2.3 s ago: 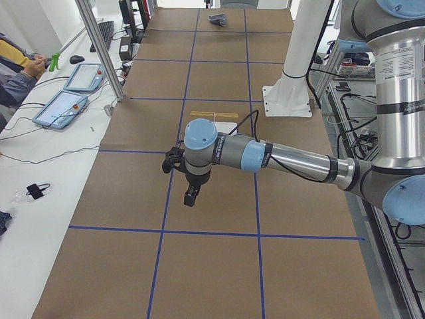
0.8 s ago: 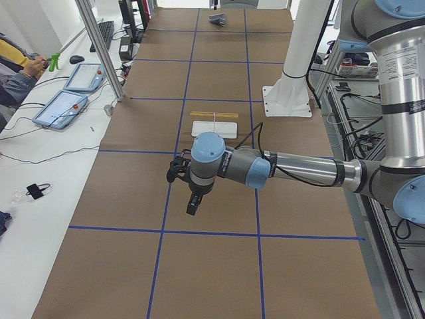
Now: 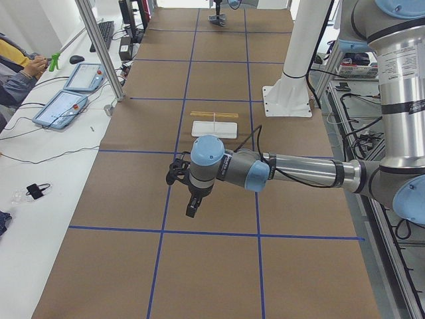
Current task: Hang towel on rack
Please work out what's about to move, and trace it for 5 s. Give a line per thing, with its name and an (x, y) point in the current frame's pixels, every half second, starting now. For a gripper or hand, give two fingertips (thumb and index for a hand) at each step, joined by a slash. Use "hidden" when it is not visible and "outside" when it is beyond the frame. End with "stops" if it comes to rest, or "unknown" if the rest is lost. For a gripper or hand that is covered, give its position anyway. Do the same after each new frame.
gray and blue towel: (217, 19) (217, 19) (217, 19) (206, 25) (196, 31) (187, 39) (180, 49) (176, 58) (175, 65) (174, 72) (173, 77)
human hand on the left: (42, 61)/(46, 62) (43, 61)/(47, 62) (43, 61)/(48, 61) (42, 61)/(47, 61) (42, 60)/(46, 61) (41, 59)/(45, 61) (41, 58)/(45, 60) (39, 57)/(42, 58) (36, 55)/(37, 54) (33, 53)/(31, 51) (30, 51)/(29, 50)
human hand on the right: (44, 58)/(48, 60) (44, 58)/(49, 60) (44, 58)/(49, 60) (44, 58)/(49, 60) (43, 58)/(48, 60) (43, 58)/(48, 60) (44, 58)/(48, 60) (42, 56)/(46, 58) (39, 53)/(40, 54) (36, 50)/(34, 49) (34, 48)/(30, 47)
robot's left gripper: (192, 213)/(201, 192) (192, 214)/(201, 193) (192, 215)/(201, 194) (192, 215)/(201, 193) (183, 194)/(188, 173) (173, 146)/(170, 126) (175, 112)/(169, 95) (181, 97)/(172, 81) (186, 89)/(174, 75) (188, 81)/(175, 68) (187, 78)/(174, 65)
robot's right gripper: (217, 19)/(217, 14) (216, 22)/(217, 18) (217, 23)/(219, 20) (217, 23)/(217, 22) (201, 24)/(201, 24) (183, 32)/(183, 32) (175, 43)/(176, 43) (177, 55)/(177, 55) (178, 62)/(178, 62) (178, 65)/(178, 65) (179, 68)/(179, 68)

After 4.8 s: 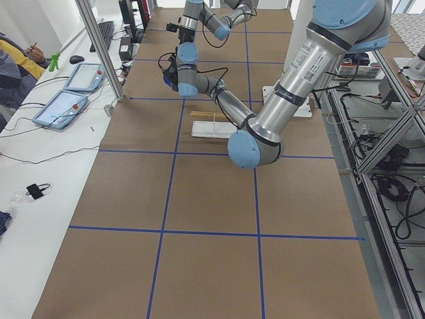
gray and blue towel: (173, 76) (173, 77) (173, 78) (173, 78) (174, 78) (180, 82) (187, 86) (204, 86) (215, 92) (213, 104) (205, 109)
human hand on the left: (31, 51)/(28, 49) (30, 51)/(30, 51) (29, 52)/(33, 52) stops
robot's left gripper: (187, 78)/(174, 66) (187, 77)/(174, 65) (186, 76)/(175, 65) (183, 72)/(179, 69) (181, 71)/(180, 70) (181, 69)/(181, 69) (183, 67)/(183, 67) (198, 70)/(198, 70) (210, 74)/(210, 74) (210, 94)/(210, 94) (200, 104)/(200, 103)
robot's right gripper: (179, 67)/(179, 67) (178, 68)/(178, 68) (177, 67)/(177, 67) (177, 67)/(177, 67) (177, 67)/(177, 67) (176, 66)/(179, 67) (180, 60)/(186, 61) (185, 53)/(190, 54) (184, 51)/(189, 51) stops

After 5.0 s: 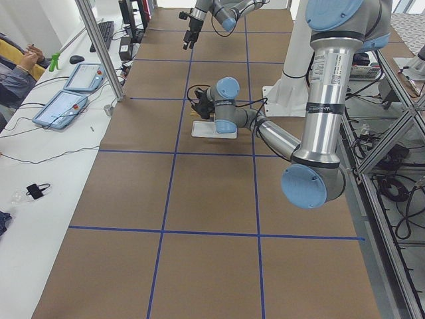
gray and blue towel: (205, 109) (205, 114) (206, 118) stops
human hand on the right: (33, 49)/(28, 47) (34, 49)/(29, 47) (35, 49)/(30, 47) (36, 50)/(33, 49) (37, 52)/(38, 53) (39, 53)/(42, 56) (40, 54)/(44, 56) (42, 55)/(46, 57) stops
robot's left gripper: (200, 103)/(200, 102) (202, 116)/(201, 116) (204, 123)/(204, 122) (205, 129)/(204, 126) (202, 152)/(195, 136) (186, 189)/(188, 170) (185, 220)/(190, 199) (194, 232)/(199, 208) (202, 238)/(205, 214) stops
robot's right gripper: (184, 50)/(189, 49) (186, 45)/(191, 43) (187, 40)/(191, 38) (189, 38)/(192, 35) (191, 36)/(193, 32) (195, 27)/(195, 22) (200, 15)/(199, 10) (202, 10)/(200, 4) stops

